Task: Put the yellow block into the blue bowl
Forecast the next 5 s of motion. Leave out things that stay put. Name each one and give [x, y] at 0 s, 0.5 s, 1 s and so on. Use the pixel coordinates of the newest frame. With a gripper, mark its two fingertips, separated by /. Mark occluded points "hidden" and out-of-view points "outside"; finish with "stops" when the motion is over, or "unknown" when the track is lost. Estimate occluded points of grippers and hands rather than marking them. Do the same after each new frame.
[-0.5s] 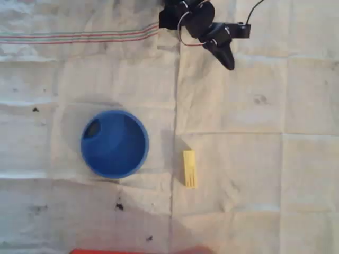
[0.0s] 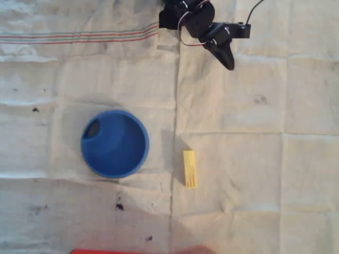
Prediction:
gripper: [231, 72]/[231, 72] [231, 72]/[231, 72] [231, 72]/[231, 72] [231, 71]/[231, 71] [236, 110]/[236, 110] [218, 149]/[218, 149] [195, 163]/[213, 162] [179, 163]/[199, 163] [179, 161]/[199, 162] [179, 166]/[198, 167] [179, 165]/[184, 166]

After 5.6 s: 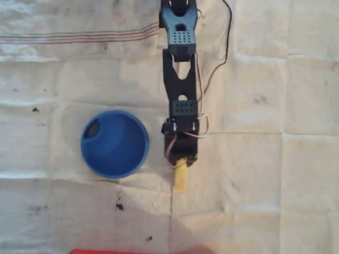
yellow block: [181, 172] [166, 177] [139, 153] [117, 134] [113, 133] [113, 142] [120, 144] stops
gripper: [178, 167]/[183, 168] [163, 174]/[167, 175] [113, 153]/[117, 156] [117, 124]/[121, 128] [116, 126]/[120, 130] [113, 135]/[117, 138] [113, 135]/[122, 143] [112, 133]/[112, 133] [161, 110]/[161, 110] [200, 68]/[200, 68] [199, 69]/[199, 69]

